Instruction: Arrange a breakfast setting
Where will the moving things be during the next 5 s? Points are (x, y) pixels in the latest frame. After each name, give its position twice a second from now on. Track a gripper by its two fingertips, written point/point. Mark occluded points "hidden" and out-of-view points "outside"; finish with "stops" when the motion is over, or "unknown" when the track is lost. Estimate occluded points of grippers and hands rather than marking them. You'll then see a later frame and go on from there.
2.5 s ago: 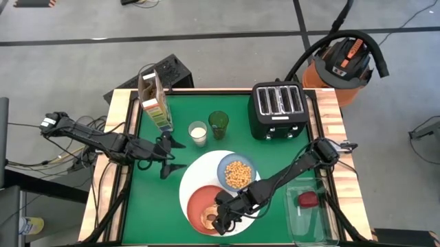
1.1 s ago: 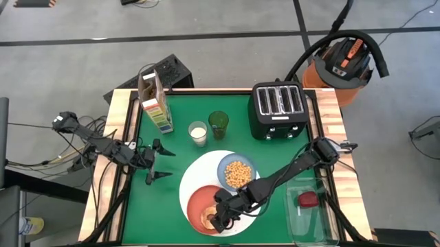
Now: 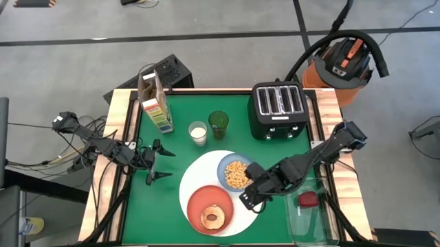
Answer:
robot's right gripper: (247, 196)/(255, 189) (266, 196)/(274, 187) (294, 203)/(305, 186) (311, 214)/(320, 195) (314, 213)/(317, 193) (311, 209)/(312, 190) (308, 211)/(310, 193) (303, 211)/(305, 192) (304, 211)/(307, 193) (308, 210)/(311, 193) (311, 211)/(313, 198)

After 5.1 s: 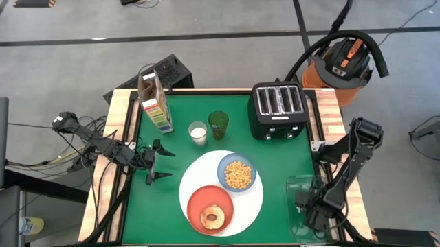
dark red apple: hidden (307, 219) (282, 203) (239, 173) (208, 170) (200, 181) (201, 188) (206, 191) (210, 193) stops
robot's right gripper: (310, 213)/(313, 199) (312, 227)/(314, 212) (280, 216)/(283, 200) (230, 183)/(235, 169) (200, 180)/(204, 167) (193, 191)/(197, 178) (199, 199)/(205, 188) (205, 202)/(212, 192) stops

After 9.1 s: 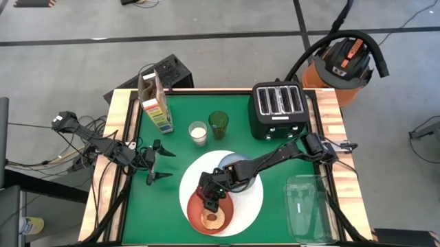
dark red apple: (204, 192) (204, 193) (203, 191) (202, 192) (203, 193) (200, 199) stops
robot's right gripper: (203, 204)/(207, 191) (204, 204)/(206, 191) (202, 201)/(206, 189) (202, 203)/(205, 190) (203, 203)/(206, 190) (204, 205)/(207, 190) (203, 204)/(206, 189) (199, 192)/(204, 177) (191, 171)/(196, 157) (216, 153)/(219, 136) (224, 135)/(225, 119)

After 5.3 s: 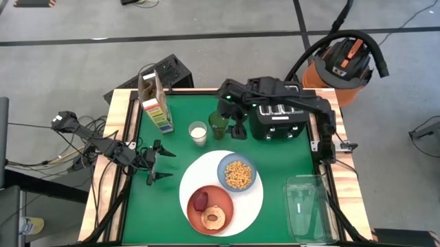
robot's right gripper: (226, 133)/(225, 118) (222, 131)/(220, 118) (223, 131)/(223, 117) (226, 130)/(228, 116) (216, 132)/(218, 119) (214, 132)/(215, 119) (212, 133)/(214, 120) (212, 132)/(214, 121) (213, 129)/(213, 123) (213, 126)/(214, 123) (213, 125)/(213, 124)

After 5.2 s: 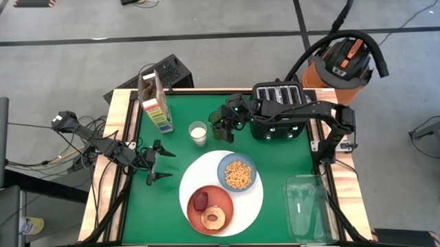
robot's right gripper: (213, 125)/(213, 124) (213, 129)/(214, 125) (208, 128)/(210, 119) (206, 127)/(209, 119) (207, 125)/(208, 122) (208, 121)/(209, 121) (211, 118)/(211, 118) (217, 109)/(217, 109) (242, 108)/(242, 108) (261, 135)/(261, 135) (254, 162)/(254, 162)

